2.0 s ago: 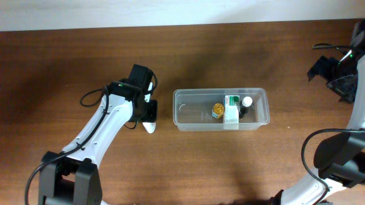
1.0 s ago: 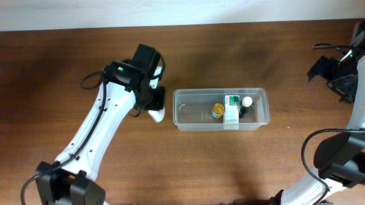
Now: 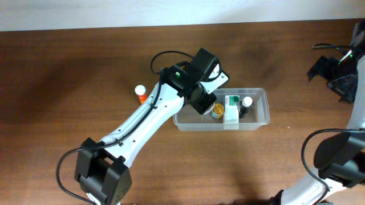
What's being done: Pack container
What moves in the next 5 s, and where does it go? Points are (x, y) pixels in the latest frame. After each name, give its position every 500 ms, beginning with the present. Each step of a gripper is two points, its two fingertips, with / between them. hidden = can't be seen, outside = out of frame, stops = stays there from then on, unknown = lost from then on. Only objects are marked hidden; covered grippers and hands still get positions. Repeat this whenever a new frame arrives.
white plastic bottle: (206, 106) (206, 114) (208, 120) (211, 120) stops
robot's left gripper: (203, 97)/(209, 103) (203, 114)/(206, 120) (208, 111)/(211, 120) (212, 97)/(221, 121) (143, 69)/(171, 73) (122, 80)/(151, 78) (126, 90)/(153, 88) (129, 95)/(154, 93) (136, 94)/(148, 93) stops

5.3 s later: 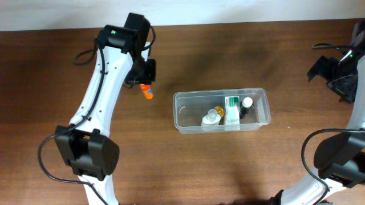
orange tube with white cap: (145, 87) (173, 88) (196, 93) (198, 100) stops
robot's left gripper: (141, 83)/(149, 83) (179, 83)/(187, 86) (192, 85)/(201, 88) (197, 91)/(205, 94) (198, 90)/(206, 93) (198, 92)/(208, 96) (184, 71)/(211, 80) (135, 63)/(168, 67) (106, 119)/(142, 116) (120, 98)/(152, 103) (106, 119)/(137, 123)

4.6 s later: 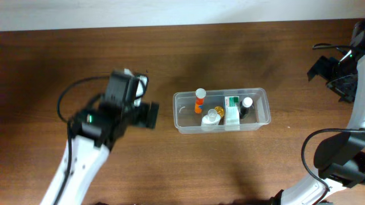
robot's left gripper: (123, 104)/(153, 111) (103, 124)/(133, 127) (91, 128)/(123, 128) (94, 131)/(125, 131) stops
robot's right gripper: (310, 80)/(336, 98) (310, 80)/(336, 98) (310, 80)/(336, 98) (310, 80)/(336, 98) (310, 80)/(336, 98) (310, 80)/(336, 98) (324, 69)/(353, 89) (333, 88)/outside (291, 115)/(323, 126) (269, 119)/(299, 122) (258, 122)/(287, 122)

